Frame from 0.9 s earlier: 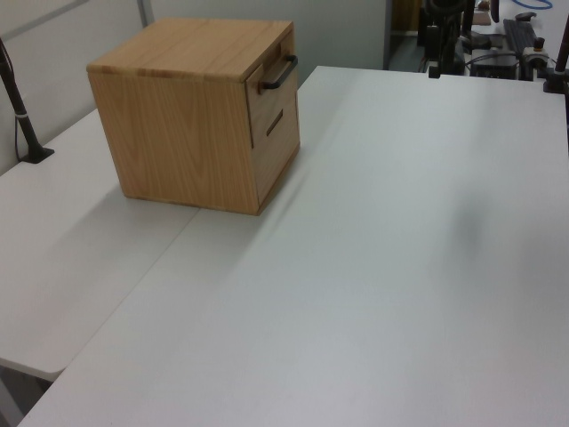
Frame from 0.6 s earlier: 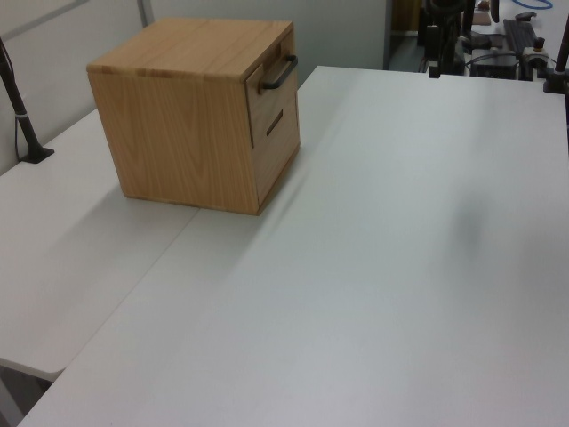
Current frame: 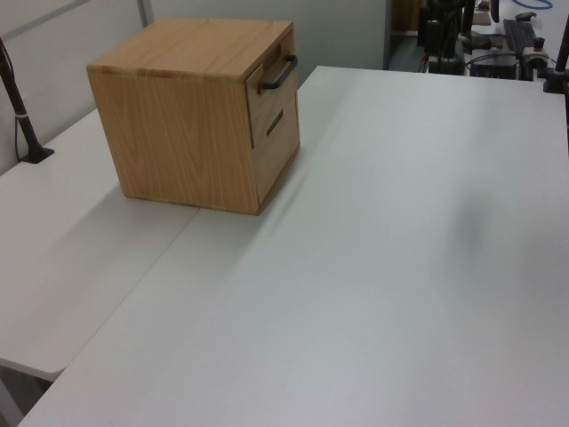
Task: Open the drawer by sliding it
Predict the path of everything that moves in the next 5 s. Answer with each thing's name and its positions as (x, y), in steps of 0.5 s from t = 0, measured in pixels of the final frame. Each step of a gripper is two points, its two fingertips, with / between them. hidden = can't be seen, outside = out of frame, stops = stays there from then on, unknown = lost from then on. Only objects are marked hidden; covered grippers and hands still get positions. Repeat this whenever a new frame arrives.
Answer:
wooden drawer with black handle: (228, 83) (228, 83) (228, 83) (228, 83) (228, 83) (228, 83) (233, 83) (258, 86) (306, 91) (328, 97) (335, 99)
gripper: (448, 59)/(434, 73) (436, 57)/(414, 66) (393, 72)/(357, 66) (336, 83)/(305, 60) (318, 82)/(291, 56) (300, 88)/(282, 71) (292, 75)/(287, 70) (324, 76)/(319, 72) (379, 80)/(373, 77) (411, 86)/(405, 84) (414, 89)/(407, 87)

